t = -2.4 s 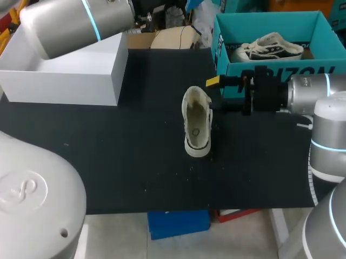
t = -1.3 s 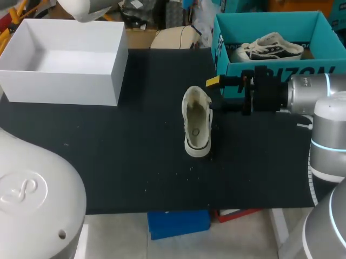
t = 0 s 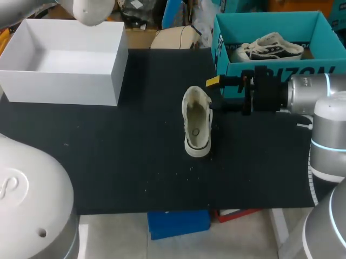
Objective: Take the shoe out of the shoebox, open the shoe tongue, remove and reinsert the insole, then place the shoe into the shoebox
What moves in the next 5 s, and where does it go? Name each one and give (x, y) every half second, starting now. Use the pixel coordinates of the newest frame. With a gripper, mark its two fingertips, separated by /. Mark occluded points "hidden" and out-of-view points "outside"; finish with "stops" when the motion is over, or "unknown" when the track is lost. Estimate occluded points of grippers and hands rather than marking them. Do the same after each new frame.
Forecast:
white insole with blue underside: (173, 6) (160, 6) (158, 5) (165, 4) (180, 7) (177, 23) (183, 50) (186, 84) (183, 91) (192, 108) (193, 120)
robot's left gripper: outside outside outside outside (184, 12)/(184, 15) (184, 20)/(184, 23) (187, 59)/(186, 62) (184, 98)/(184, 100) (180, 108)/(180, 110) (189, 131)/(188, 132) (192, 142)/(192, 143)

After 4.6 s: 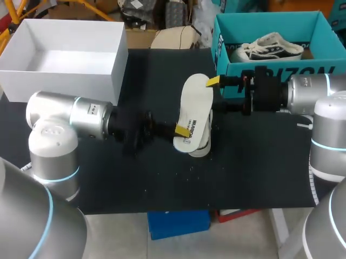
white insole with blue underside: (194, 112) (192, 121) (183, 123) (179, 124) (178, 124) (178, 124) (178, 124) (178, 124) (177, 124) (177, 124) (183, 124)
robot's left gripper: (189, 135)/(189, 136) (192, 144)/(192, 145) (186, 146)/(186, 147) (181, 147)/(181, 148) (181, 147)/(180, 148) (180, 147)/(180, 148) (180, 147)/(180, 148) (180, 147)/(180, 148) (180, 147)/(178, 153) (174, 150)/(160, 166) (173, 151)/(159, 166)
robot's right gripper: (206, 85)/(208, 104) (206, 85)/(208, 104) (206, 85)/(208, 104) (206, 85)/(208, 104) (199, 94)/(202, 110) (188, 102)/(190, 115) (181, 107)/(183, 117) (178, 113)/(179, 117) (178, 114)/(178, 115) (178, 114)/(178, 115) (181, 115)/(181, 116)

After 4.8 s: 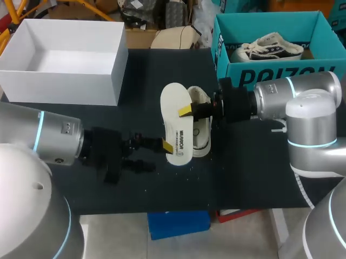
white insole with blue underside: (177, 124) (194, 125) (212, 126) (213, 126) (212, 126) (212, 127) (206, 127) (195, 122) stops
robot's left gripper: (172, 151)/(157, 167) (175, 151)/(160, 167) (179, 150)/(163, 165) (180, 150)/(164, 165) (180, 150)/(165, 165) (181, 150)/(165, 165) (184, 147)/(165, 163) (188, 142)/(166, 157) (188, 135)/(160, 149) (190, 138)/(157, 147) (195, 132)/(162, 139)
robot's right gripper: (178, 114)/(178, 115) (194, 116)/(194, 117) (213, 116)/(214, 117) (214, 116)/(215, 117) (213, 117)/(213, 118) (212, 117)/(213, 118) (207, 118)/(207, 119) (196, 113)/(196, 114) stops

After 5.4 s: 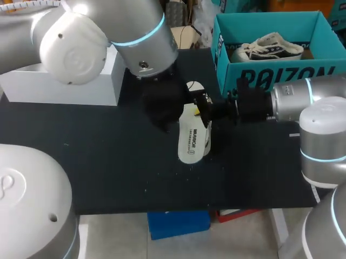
robot's left gripper: (206, 126)/(172, 131) (209, 121)/(175, 123) (203, 96)/(170, 99) (198, 80)/(168, 83) (203, 68)/(173, 72) (207, 78)/(176, 82) (201, 110)/(168, 114) (202, 132)/(167, 137) (199, 129)/(167, 136) (181, 129)/(158, 139) (170, 128)/(161, 142)

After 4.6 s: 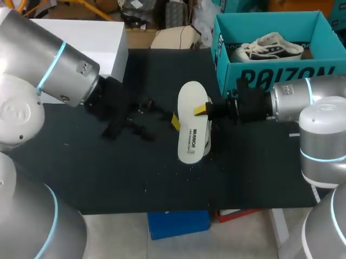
white insole with blue underside: (192, 122) (192, 122) (192, 122) (192, 122) (192, 122) (192, 122) (192, 124) (190, 130) (182, 141) (171, 155) (164, 162)
robot's left gripper: (179, 129)/(158, 139) (166, 127)/(160, 143) (152, 132)/(155, 149) (152, 131)/(154, 147) (160, 124)/(165, 139) (180, 123)/(183, 137) (194, 121)/(194, 127) (197, 126)/(197, 127) (179, 146)/(179, 147) (168, 160)/(167, 161) (167, 159)/(167, 161)
robot's right gripper: (193, 113)/(194, 114) (193, 113)/(194, 114) (193, 113)/(194, 114) (193, 113)/(194, 114) (193, 113)/(194, 114) (193, 113)/(194, 114) (193, 113)/(194, 114) (197, 110)/(199, 116) (216, 120)/(232, 132) (237, 128)/(256, 138) (245, 129)/(264, 140)

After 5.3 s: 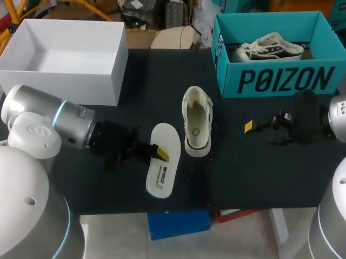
white insole with blue underside: (163, 160) (171, 156) (180, 153) (186, 151) (190, 147) (193, 139) (195, 133) (195, 133) (196, 132) (196, 129) (197, 125)
robot's left gripper: (167, 159)/(166, 160) (176, 156)/(175, 157) (186, 151)/(184, 152) (189, 153)/(188, 154) (195, 148)/(194, 149) (199, 140)/(198, 141) (195, 134)/(194, 135) (205, 130)/(194, 140) (196, 143)/(190, 148) (192, 141)/(190, 143) (196, 133)/(195, 135)

